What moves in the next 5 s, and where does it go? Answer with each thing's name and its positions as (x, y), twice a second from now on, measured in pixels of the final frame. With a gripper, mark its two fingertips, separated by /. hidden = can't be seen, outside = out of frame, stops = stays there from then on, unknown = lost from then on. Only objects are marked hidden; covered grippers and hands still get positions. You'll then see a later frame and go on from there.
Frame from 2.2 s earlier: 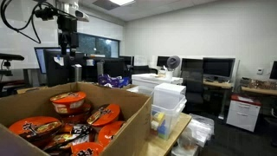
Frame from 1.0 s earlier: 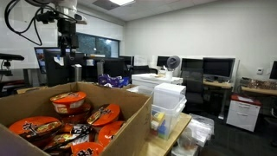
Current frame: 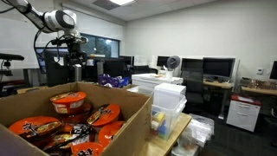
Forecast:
gripper: (83, 69)/(72, 70) (84, 75)/(74, 77) (80, 81)/(73, 83) (80, 85)/(73, 88) (79, 88)/(73, 90) (79, 88)/(73, 91) (77, 92)/(70, 95) (78, 94)/(73, 100) (77, 96)/(72, 103) (76, 97)/(73, 102) (77, 96)/(74, 101)

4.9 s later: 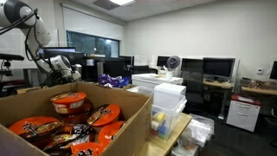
gripper: (77, 96)/(74, 101) (79, 95)/(76, 100) (81, 91)/(79, 95) (80, 84)/(77, 89) (76, 74)/(74, 79) (76, 75)/(73, 80) (77, 82)/(71, 88) (78, 91)/(72, 97) (78, 93)/(72, 100) (79, 93)/(73, 101) (79, 93)/(74, 101)

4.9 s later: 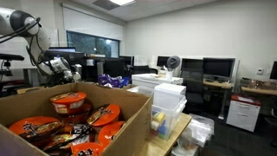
gripper: (79, 93)/(74, 101) (81, 92)/(77, 100) (82, 92)/(78, 101) (82, 92)/(78, 101) (83, 92)/(80, 101) (86, 93)/(83, 100) (86, 94)/(83, 102) (86, 94)/(83, 102) (85, 96)/(83, 102) (84, 97)/(82, 102) (82, 96)/(80, 100)

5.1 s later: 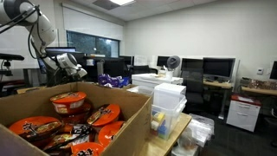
gripper: (82, 95)/(80, 99) (81, 94)/(80, 97) (81, 93)/(79, 94) (81, 92)/(78, 92) (81, 93)/(77, 91) (79, 95)/(74, 92) (77, 97)/(72, 94) (77, 97)/(72, 94) (74, 96)/(72, 95) (72, 97)/(72, 97) (72, 97)/(72, 97)

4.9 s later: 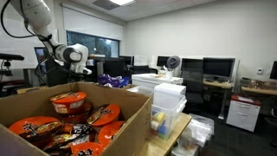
gripper: (72, 97)/(72, 97) (72, 96)/(72, 96) (73, 91)/(72, 91) (72, 88)/(72, 88) (74, 88)/(72, 89) (75, 87)/(71, 90) (77, 89)/(73, 95) (79, 93)/(74, 99) (78, 93)/(74, 100) stops

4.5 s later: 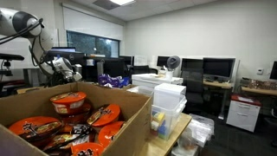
gripper: (78, 94)/(75, 102) (78, 94)/(75, 102) (79, 94)/(76, 102) (79, 94)/(77, 102) (79, 94)/(77, 103) (82, 94)/(80, 103) (83, 95)/(81, 104) (83, 95)/(82, 105) (84, 95)/(83, 104) (86, 93)/(86, 103) (89, 95)/(87, 104)

